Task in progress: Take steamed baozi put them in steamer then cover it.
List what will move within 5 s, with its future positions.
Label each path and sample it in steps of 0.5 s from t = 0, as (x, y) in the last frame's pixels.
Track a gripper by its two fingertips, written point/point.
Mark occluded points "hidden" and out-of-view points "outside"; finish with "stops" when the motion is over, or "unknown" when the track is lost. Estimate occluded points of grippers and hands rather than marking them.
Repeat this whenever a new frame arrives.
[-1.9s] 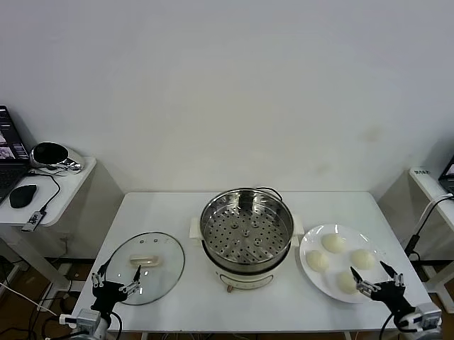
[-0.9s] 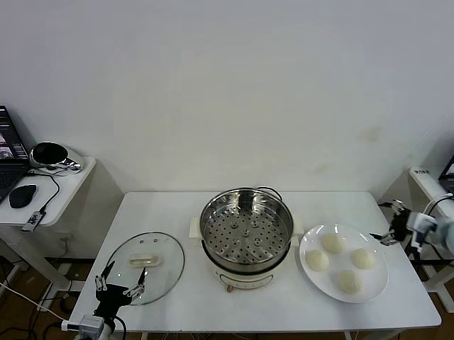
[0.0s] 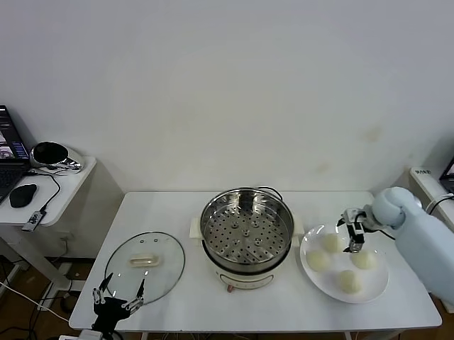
white baozi: (333, 243) (333, 243) (333, 242) (332, 233) (318, 209) (275, 194) (248, 189) (244, 198) (239, 207) stops
robot's left gripper: (114, 273)/(145, 280) (114, 277)/(145, 283) (113, 275)/(143, 282) (115, 274)/(145, 280) (114, 268)/(145, 275) (107, 267)/(138, 273) (104, 272)/(135, 277) stops
robot's right gripper: (338, 229)/(343, 253) (335, 231)/(339, 254) (334, 234)/(337, 252) (336, 226)/(338, 243) (313, 192)/(317, 208) (262, 176)/(271, 191) (235, 188)/(252, 196) (231, 199)/(248, 203) (232, 208)/(249, 211) (232, 209)/(250, 213) (235, 192)/(259, 206)

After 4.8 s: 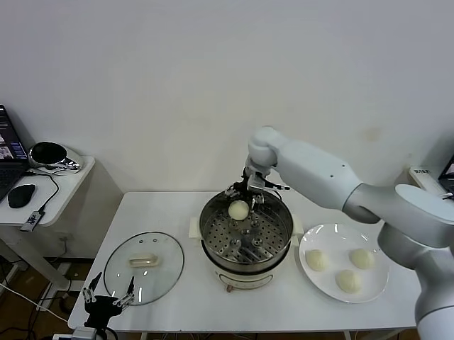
white baozi: (317, 261) (317, 261) (317, 261) (317, 261) (317, 261) (317, 261) (317, 261) (319, 258) (322, 230) (297, 203) (255, 209)
robot's left gripper: (103, 272)/(134, 277) (109, 271)/(140, 276) (112, 273)/(143, 278) (111, 278)/(142, 282) (109, 280)/(140, 284) (111, 282)/(141, 286) (112, 282)/(142, 286) (112, 281)/(143, 285) (119, 273)/(149, 278) (113, 269)/(144, 274) (113, 266)/(144, 271)
robot's right gripper: (230, 202)/(254, 210) (266, 179)/(284, 200) (318, 196)/(328, 223) (325, 226)/(332, 253) (319, 243)/(324, 268) (317, 249)/(321, 274) (318, 250)/(322, 273) (323, 250)/(326, 267) (326, 217)/(329, 236) (293, 193)/(297, 212) (253, 205)/(257, 222)

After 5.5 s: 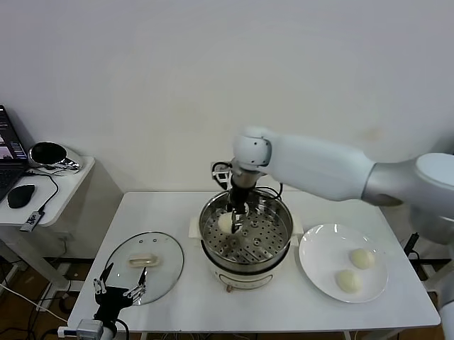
white baozi: (229, 223) (220, 230) (219, 233) stops
white baozi: (349, 281) (349, 281) (349, 281) (349, 281) (349, 281) (349, 281) (349, 281) (349, 281) (349, 281) (350, 276) (342, 246)
robot's left gripper: (114, 264)/(146, 268) (116, 264)/(147, 268) (116, 265)/(147, 269) (119, 266)/(150, 271) (122, 271)/(153, 277) (121, 276)/(151, 282) (121, 277)/(151, 283) (121, 278)/(151, 284) (121, 278)/(151, 284) (123, 278)/(153, 284) (127, 273)/(156, 279)
robot's right gripper: (230, 218)/(233, 235) (221, 224)/(224, 241) (224, 214)/(229, 238) (281, 201)/(287, 226) (330, 228)/(338, 255) (344, 254)/(353, 280) (350, 264)/(359, 290) (348, 265)/(357, 292) (347, 268)/(355, 294) (348, 271)/(354, 289) (345, 242)/(350, 259)

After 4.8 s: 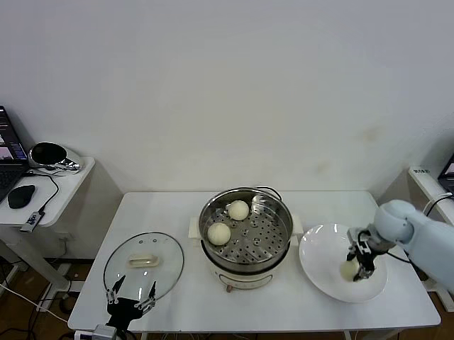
white baozi: (351, 270) (328, 210) (273, 201) (250, 208) (252, 225) (247, 246) (244, 250) stops
robot's left gripper: (126, 276)/(155, 282) (121, 267)/(152, 273) (116, 265)/(147, 269) (115, 262)/(147, 266) (114, 260)/(147, 264) (115, 262)/(147, 266) (115, 261)/(147, 265) (117, 262)/(148, 266) (125, 262)/(156, 266) (125, 270)/(156, 275) (127, 272)/(157, 277)
robot's right gripper: (350, 261)/(355, 279) (321, 199)/(326, 216) (256, 185)/(270, 199) (243, 207)/(262, 213) (243, 227)/(263, 228) (238, 249)/(257, 248) (235, 255)/(256, 254) (239, 222)/(267, 231) (303, 190)/(317, 216) (349, 214)/(355, 239) (363, 237)/(368, 261)

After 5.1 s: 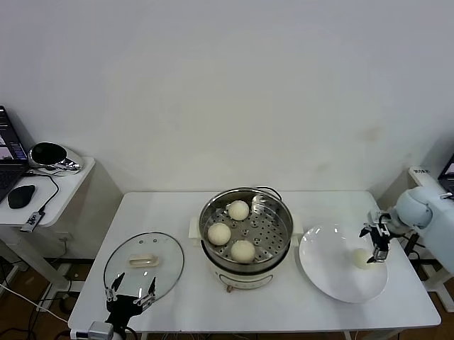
white baozi: (362, 259) (362, 259) (362, 259) (362, 257) (358, 244) (325, 208) (298, 199) (283, 210) (269, 221) (266, 223) (267, 224)
robot's left gripper: (126, 273)/(156, 277) (126, 274)/(156, 279) (128, 275)/(158, 280) (129, 274)/(158, 279) (131, 272)/(161, 277) (125, 266)/(156, 272) (119, 263)/(151, 269) (116, 262)/(148, 266) (119, 262)/(150, 266) stops
robot's right gripper: (363, 239)/(369, 264) (362, 246)/(368, 270) (362, 248)/(368, 272) (363, 251)/(367, 269) (362, 241)/(365, 256) (328, 200)/(332, 215) (278, 190)/(282, 205) (261, 208)/(266, 223) (266, 217)/(271, 231) (268, 212)/(274, 233) (281, 190)/(284, 215)

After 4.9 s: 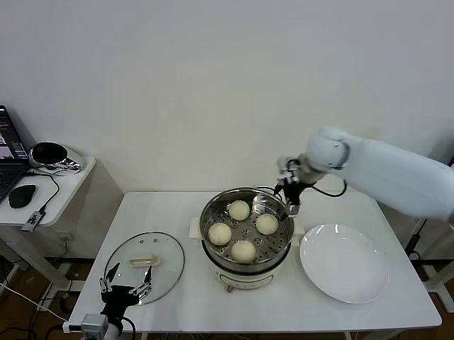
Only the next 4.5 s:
robot's left gripper: (120, 263)/(152, 266) (119, 264)/(150, 266) (120, 261)/(151, 263) (113, 250)/(142, 260) (129, 249)/(141, 266) (133, 246)/(138, 263) (133, 242)/(137, 260) (134, 237)/(138, 255) (134, 233)/(139, 249) (135, 233)/(141, 248)
robot's right gripper: (278, 197)/(283, 221) (300, 164)/(291, 189) (344, 155)/(319, 168) (379, 215)/(353, 213) (381, 237)/(354, 232) (380, 245)/(353, 239) (380, 249)/(354, 242) (381, 252)/(354, 245) stops

